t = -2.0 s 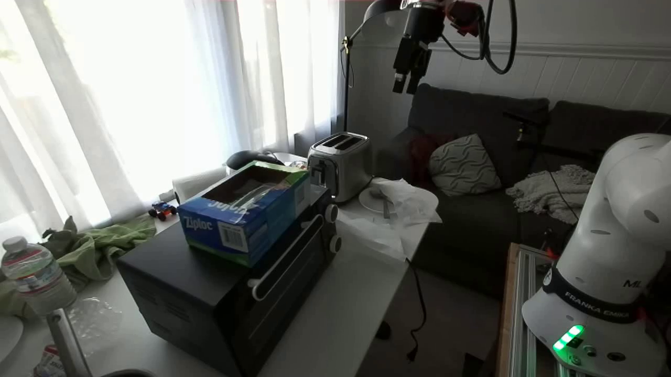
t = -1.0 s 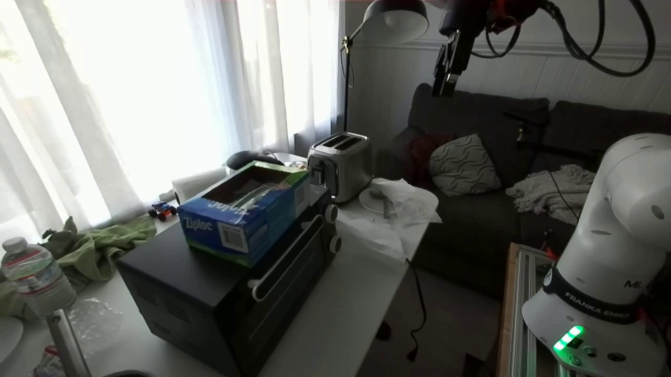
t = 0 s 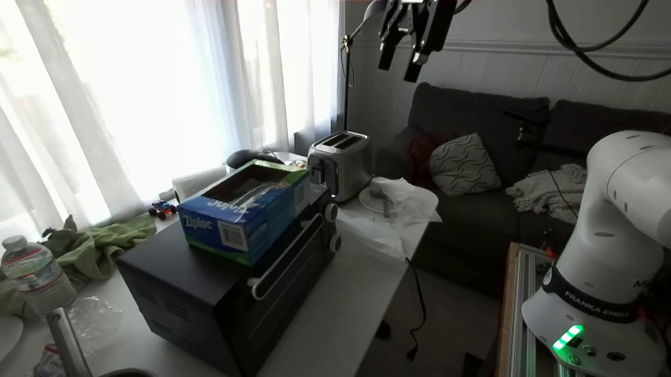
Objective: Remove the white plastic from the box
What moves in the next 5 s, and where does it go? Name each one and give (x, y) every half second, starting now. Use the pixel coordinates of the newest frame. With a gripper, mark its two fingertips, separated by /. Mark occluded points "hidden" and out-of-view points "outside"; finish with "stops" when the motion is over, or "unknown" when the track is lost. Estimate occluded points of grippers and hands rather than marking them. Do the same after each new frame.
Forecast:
clear plastic bag with green zip: (250, 198) (250, 198) (250, 198) (250, 198) (250, 198) (250, 198) (250, 198) (250, 198) (252, 193) (249, 162) (246, 126)
gripper: (383, 71)/(406, 82) (325, 78)/(359, 100) (307, 81)/(342, 106) (253, 134)/(296, 166) (232, 172)/(271, 203) (226, 171)/(262, 198) (225, 182)/(258, 205) (234, 190)/(247, 199) (241, 191)/(241, 191) (242, 136)/(242, 137) (239, 72)/(239, 73)

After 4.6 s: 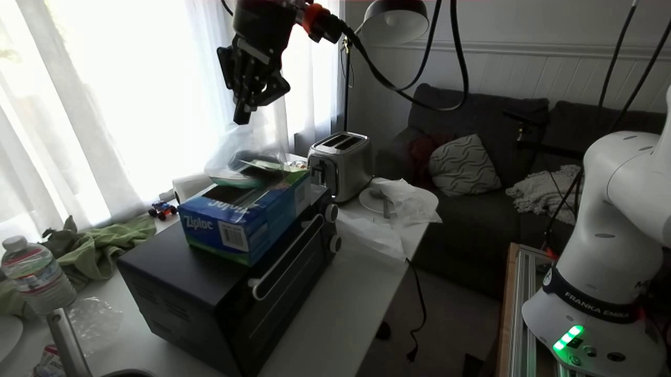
clear plastic bag with green zip: (248, 155) (246, 118) (247, 102) (254, 102) (284, 100) (313, 99) (333, 128) (353, 156) (354, 158) stops
gripper: (241, 121)/(242, 122) (238, 65)/(238, 65) (237, 51)/(238, 52) (237, 52)/(238, 52) (259, 49)/(259, 49) (298, 61)/(299, 61) (326, 99)/(327, 99) (342, 124)/(342, 125) (345, 125)/(355, 134) (348, 117)/(366, 134) (363, 121)/(376, 138)

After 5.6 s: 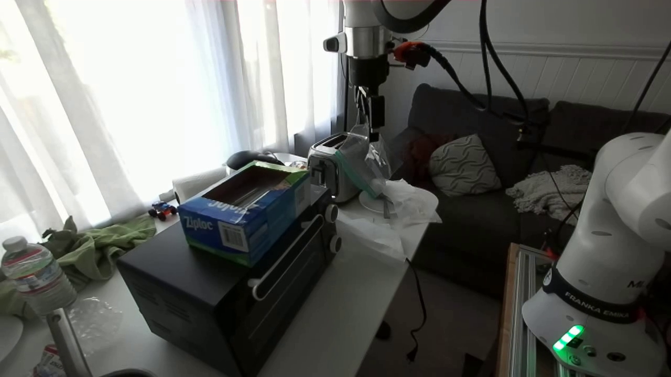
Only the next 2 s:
clear plastic bag with green zip: (362, 162) (366, 193) (369, 220) stops
gripper: (363, 123)/(372, 140) (354, 154)/(363, 169) (357, 177)/(367, 191) (365, 141)/(377, 157) (372, 115)/(385, 131)

